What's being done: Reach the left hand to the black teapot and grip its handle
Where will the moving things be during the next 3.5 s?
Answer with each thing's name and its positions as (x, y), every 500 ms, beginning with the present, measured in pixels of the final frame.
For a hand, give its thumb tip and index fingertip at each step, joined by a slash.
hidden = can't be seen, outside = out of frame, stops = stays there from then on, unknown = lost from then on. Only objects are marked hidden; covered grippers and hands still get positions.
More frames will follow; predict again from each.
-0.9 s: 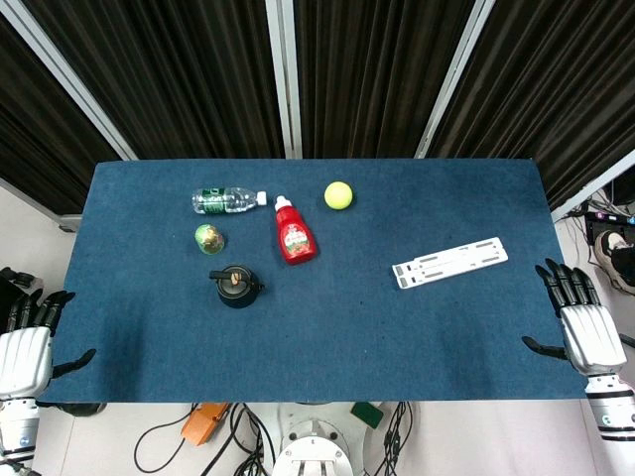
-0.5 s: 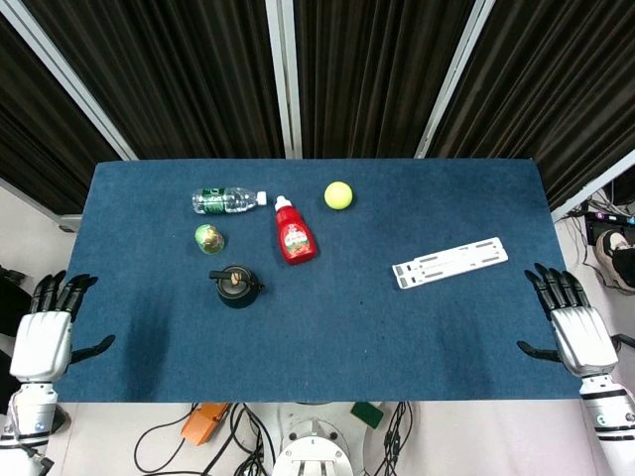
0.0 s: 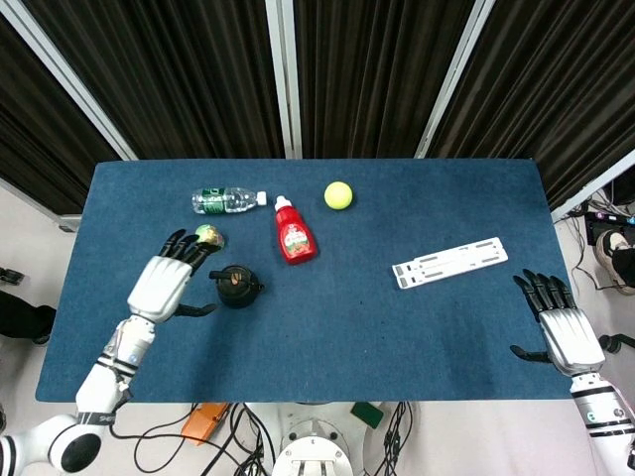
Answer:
black teapot: (237, 287) (237, 287) (237, 287) (237, 287) (229, 291) (215, 285) (206, 284) (201, 285)
left hand: (215, 306)/(220, 247) (254, 306)/(242, 267) (268, 307)/(246, 279) (267, 308)/(238, 282) (263, 293)/(227, 281) (249, 278)/(212, 273) (232, 270)/(203, 270) (222, 267)/(199, 269)
right hand: (511, 347)/(514, 277) (517, 346)/(521, 277) (519, 346)/(524, 277) (519, 346)/(525, 277) (520, 346)/(527, 276) stops

